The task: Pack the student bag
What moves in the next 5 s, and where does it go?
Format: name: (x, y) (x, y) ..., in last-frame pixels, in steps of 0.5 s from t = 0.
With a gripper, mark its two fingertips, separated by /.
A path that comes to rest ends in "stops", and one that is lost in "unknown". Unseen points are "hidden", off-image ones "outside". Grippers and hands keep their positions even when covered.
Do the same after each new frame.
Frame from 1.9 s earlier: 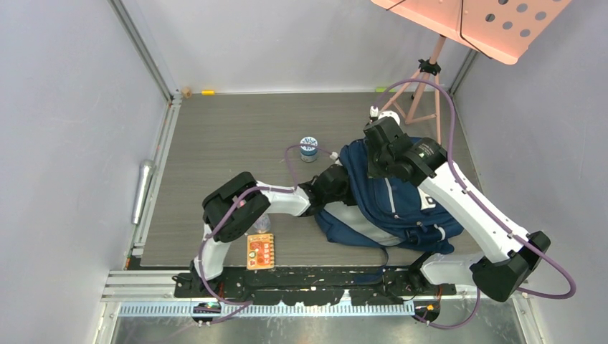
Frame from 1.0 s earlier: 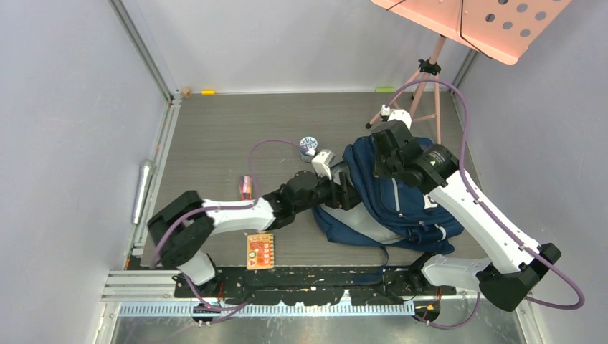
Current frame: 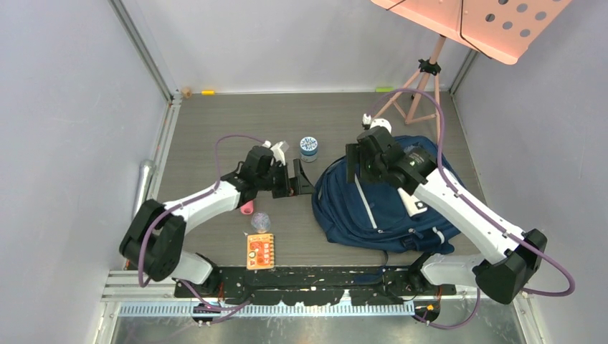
navy blue backpack: (389, 197) (389, 198) (394, 199) (399, 203) (390, 206) (386, 199) (383, 194) (387, 198) (391, 202) stops
robot's left gripper: (297, 193)/(315, 190) (310, 189)/(326, 185) (326, 201)/(329, 200) (331, 214)/(333, 214) (323, 221)/(325, 221) (321, 225)/(323, 225) (319, 218)/(321, 218) (324, 221)/(326, 221) (320, 223)/(330, 226) (291, 207)/(305, 208) (290, 209)/(302, 206)
robot's right gripper: (350, 175)/(376, 173) (346, 146)/(370, 145) (346, 152)/(367, 153) (347, 175)/(348, 175) (334, 175)/(334, 175) (322, 178)/(322, 178) (308, 178)/(323, 173) (311, 161)/(329, 155) (321, 180)/(335, 174) (328, 186)/(342, 180) (320, 181)/(330, 177)

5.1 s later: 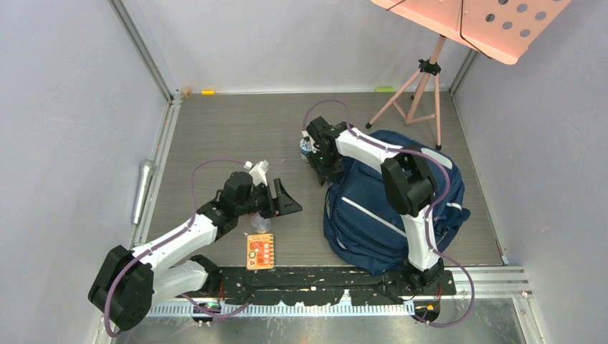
navy blue backpack: (393, 203) (393, 203) (393, 203) (390, 205) (385, 209) (385, 210) (385, 210) (385, 210) (383, 208) (378, 199) (377, 199)
robot's left gripper: (289, 210)/(301, 207) (288, 210)/(300, 206) (288, 210)/(300, 206) (290, 205)/(303, 199) (300, 189)/(312, 183) (319, 197)/(326, 193) (323, 197)/(331, 192) (328, 198)/(332, 197) (326, 192)/(327, 192) (325, 168)/(325, 168) (309, 160)/(322, 160)
robot's right gripper: (322, 185)/(331, 180) (326, 183)/(332, 180) (326, 183)/(326, 183) (323, 192)/(323, 192) (320, 203)/(320, 203) (321, 204)/(321, 204) (321, 205)/(321, 205) (320, 206)/(320, 206) (317, 209)/(317, 209) (305, 214)/(305, 214) (304, 218)/(304, 218)

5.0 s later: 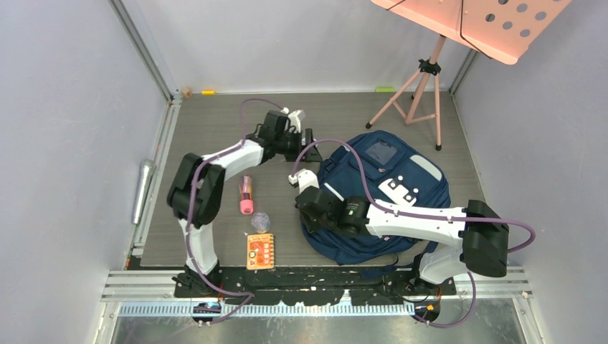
robot's left gripper: (309, 160)/(322, 160) (297, 190)/(311, 190) (305, 202)/(310, 202) (311, 200)/(311, 200) (310, 170)/(312, 170) (297, 204)/(312, 205) (304, 208)/(308, 209) (305, 209)/(315, 209) (309, 206)/(309, 206) (312, 186)/(313, 186) (318, 175)/(319, 175)

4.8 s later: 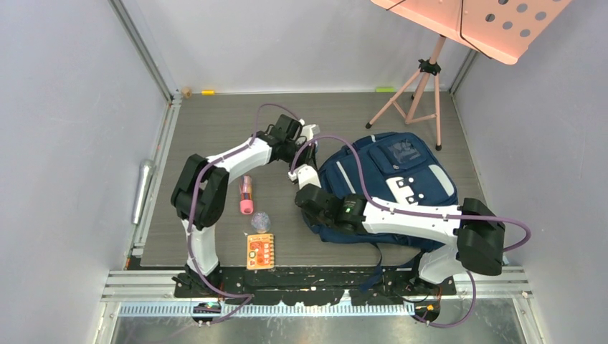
navy blue backpack: (383, 191) (383, 192) (381, 193) (380, 193) (380, 194) (382, 194) (384, 195) (385, 195) (374, 199) (368, 200) (368, 201)
robot's left gripper: (318, 177)/(319, 177) (296, 160)/(312, 163) (289, 202)/(307, 201) (301, 206)/(316, 203) (312, 204)/(313, 204) (310, 189)/(312, 189) (316, 178)/(317, 178) (317, 176)/(318, 176) (289, 166)/(306, 166) (286, 207)/(304, 205) (300, 211)/(304, 210)
robot's right gripper: (307, 211)/(307, 211) (306, 211)/(306, 211) (305, 211)/(305, 211) (304, 213)/(304, 213) (304, 213)/(304, 213) (304, 205)/(304, 205) (310, 204)/(310, 204) (316, 215)/(316, 215) (310, 223)/(310, 223) (300, 222)/(300, 222) (300, 222)/(300, 222)

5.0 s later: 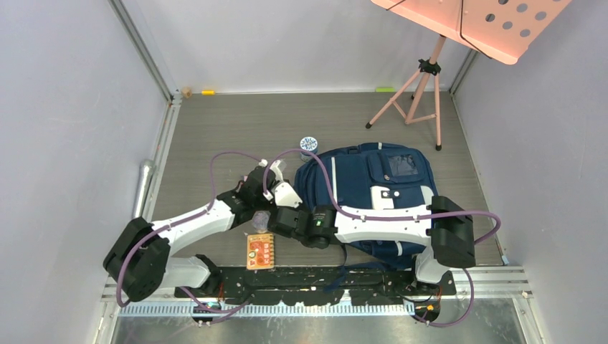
robot's left gripper: (302, 210)/(304, 210) (303, 199)/(303, 199) (302, 184)/(303, 183) (301, 182)/(302, 182) (302, 187)/(303, 187) (290, 185)/(293, 184) (277, 172)/(294, 169) (290, 181)/(306, 179) (285, 194)/(301, 193) (290, 192)/(305, 191) (294, 194)/(299, 194)
robot's right gripper: (300, 221)/(300, 221) (304, 220)/(304, 220) (314, 222)/(314, 222) (323, 230)/(323, 230) (331, 236)/(331, 236) (323, 252)/(340, 238) (326, 213)/(351, 202) (358, 200)/(384, 198) (353, 236)/(372, 235) (354, 238)/(368, 236) (357, 235)/(361, 234)

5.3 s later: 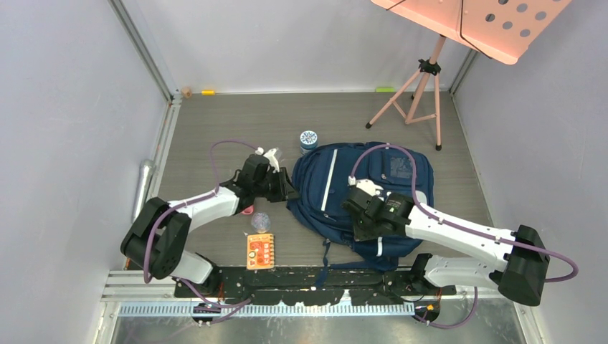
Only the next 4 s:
robot's left gripper: (295, 196)/(299, 196) (304, 206)/(308, 206) (309, 213)/(313, 213) (298, 205)/(313, 209) (314, 222)/(327, 232) (324, 222)/(332, 229) (328, 231)/(330, 232) (324, 225)/(324, 225) (318, 223)/(318, 223)
robot's right gripper: (358, 235)/(358, 235) (348, 235)/(348, 235) (333, 237)/(333, 237) (317, 220)/(332, 216) (342, 200)/(364, 198) (348, 204)/(369, 202) (348, 205)/(369, 203) (346, 202)/(371, 200) (357, 203)/(374, 203)

